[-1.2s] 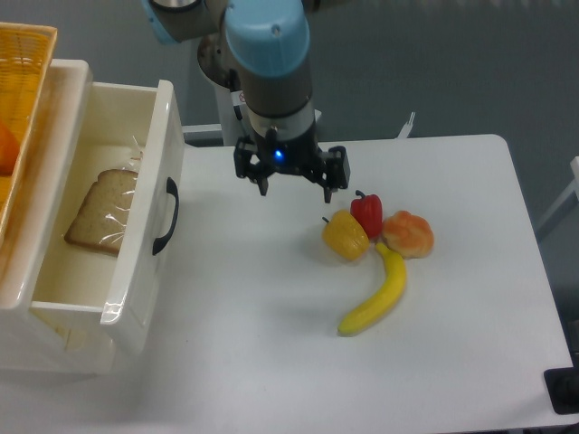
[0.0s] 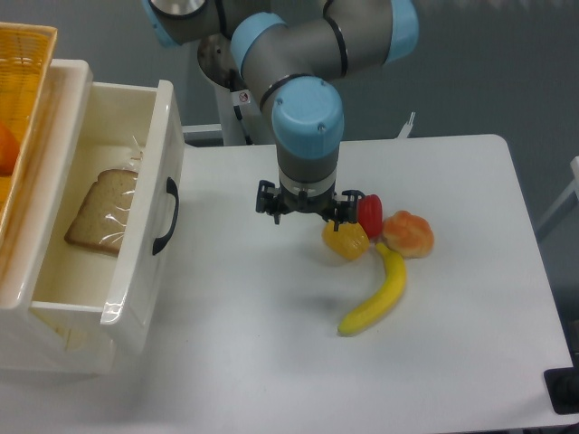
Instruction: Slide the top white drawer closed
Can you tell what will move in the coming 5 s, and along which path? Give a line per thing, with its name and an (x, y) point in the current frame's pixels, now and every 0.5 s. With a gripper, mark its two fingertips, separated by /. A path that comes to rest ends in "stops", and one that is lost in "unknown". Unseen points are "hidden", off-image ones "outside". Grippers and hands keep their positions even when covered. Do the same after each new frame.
white drawer with black handle: (109, 210) (109, 210) (109, 210) (108, 210) (108, 210) (107, 210) (96, 209) (83, 207) (69, 206) (62, 205) (57, 204)
gripper: (333, 224)/(280, 218) (316, 233)/(264, 229) (289, 246)/(237, 239) (268, 252)/(217, 243) (255, 251)/(205, 241) (243, 250)/(192, 239) (237, 251)/(186, 238) (223, 249)/(171, 234) (206, 248)/(155, 231) (194, 246)/(143, 228) (188, 243)/(137, 224)

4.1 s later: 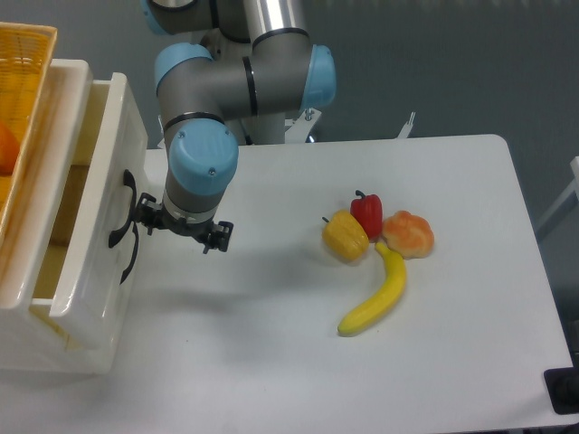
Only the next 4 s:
white drawer with black handle: (66, 205) (61, 205) (56, 204) stops
gripper: (205, 248)/(154, 231) (193, 245)/(142, 227) (188, 243)/(137, 224) (188, 242)/(136, 224) (188, 241)/(136, 224) (186, 240)/(133, 225) (186, 240)/(133, 225) (187, 239)/(133, 225) (243, 243)/(188, 231)

